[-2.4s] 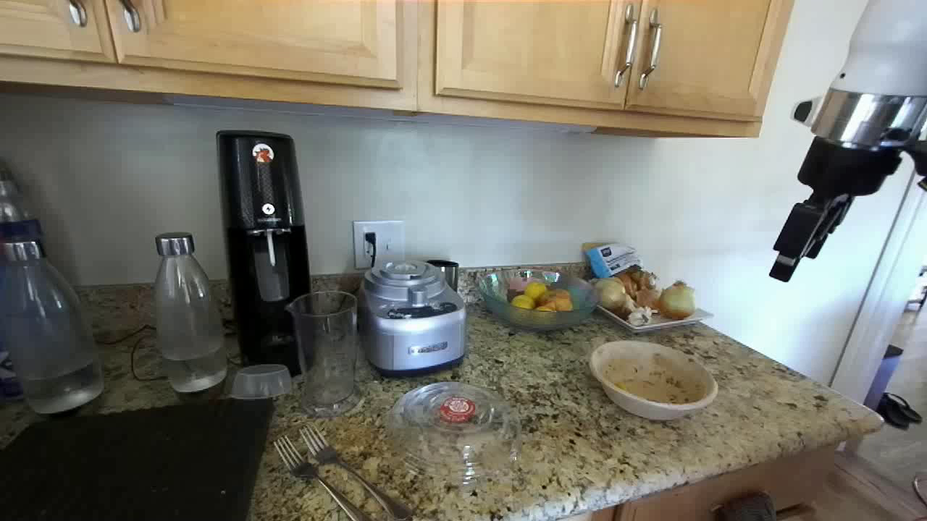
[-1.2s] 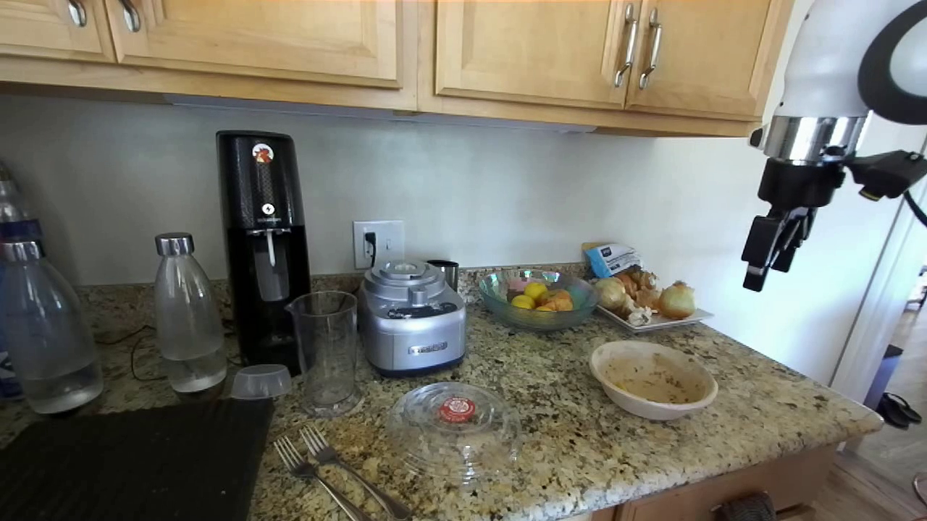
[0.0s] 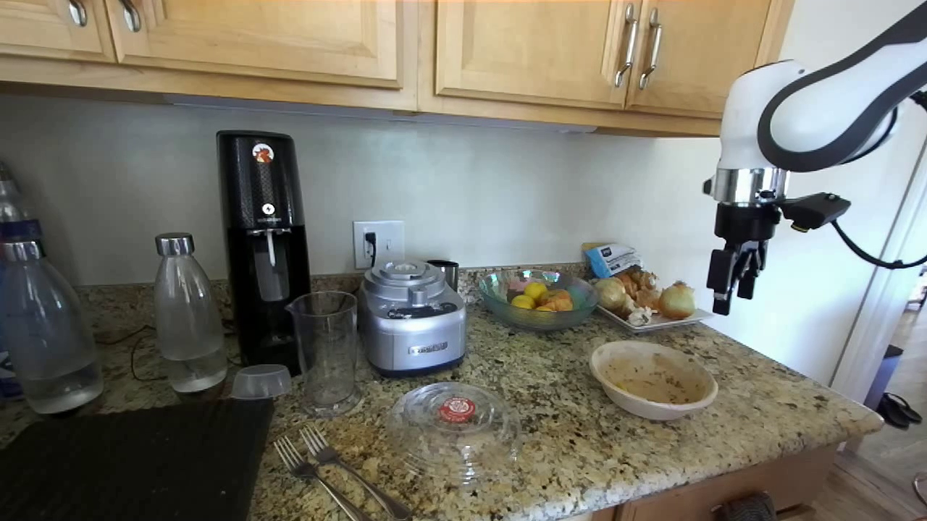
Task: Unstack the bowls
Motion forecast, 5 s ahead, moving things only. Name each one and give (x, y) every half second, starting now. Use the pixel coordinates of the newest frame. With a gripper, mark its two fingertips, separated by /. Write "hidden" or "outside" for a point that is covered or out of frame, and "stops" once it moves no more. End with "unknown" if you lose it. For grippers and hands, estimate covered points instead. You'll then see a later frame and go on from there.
beige paper bowl with food scraps: (653, 379) (653, 379) (653, 379) (653, 379) (653, 379) (653, 379) (653, 379) (651, 376) (645, 373) (641, 368) (639, 363)
gripper: (741, 297)/(720, 312) (737, 308)/(713, 319) (724, 324)/(697, 330) (720, 326)/(692, 331) (715, 330)/(689, 336) (688, 341)/(666, 348) (673, 348)/(661, 352) (668, 352)/(666, 353) (663, 350)/(661, 351) (654, 335)/(653, 335) (654, 328)/(653, 328)

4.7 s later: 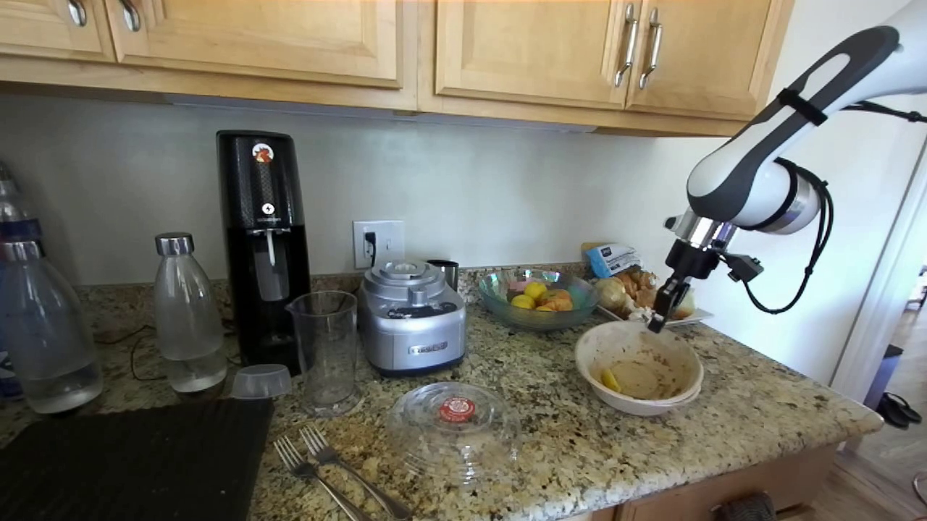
beige paper bowl with food scraps: (639, 365) (640, 359) (652, 337) (672, 321) (697, 310) (720, 301) (733, 302) (736, 301) (736, 300) (753, 302) (752, 321)
gripper: (654, 330)/(653, 330) (654, 324)/(653, 324) (666, 296)/(665, 296) (684, 274)/(683, 274) (709, 277)/(709, 277) (730, 265)/(730, 264) (745, 269)/(745, 268) (749, 270)/(748, 269) (749, 270)/(748, 269) (768, 272)/(768, 271) (777, 297)/(777, 297)

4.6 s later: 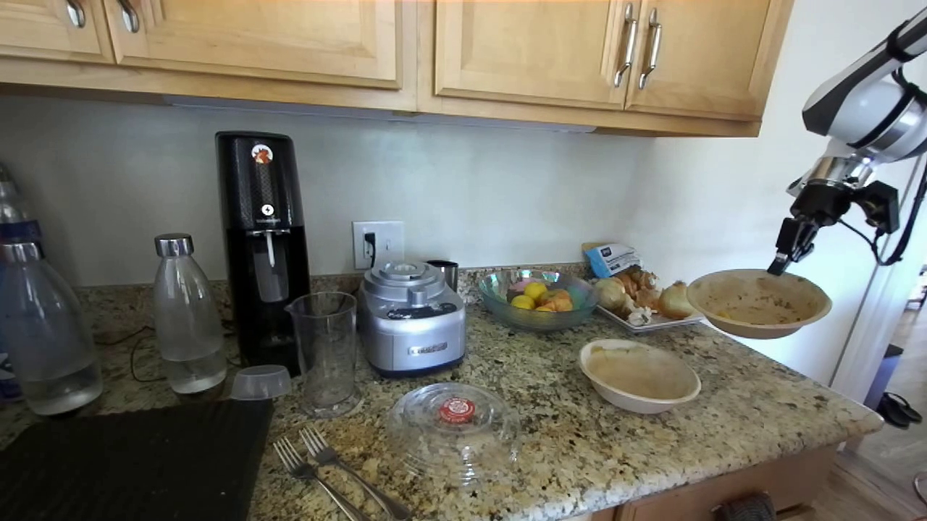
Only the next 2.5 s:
beige paper bowl with food scraps: (758, 302) (751, 326) (739, 341) (735, 347) (734, 351) (733, 354)
gripper: (774, 276)/(774, 275) (773, 302)/(773, 302) (760, 317)/(760, 317) (756, 331)/(756, 331) (754, 335)/(748, 331) (763, 318)/(752, 315)

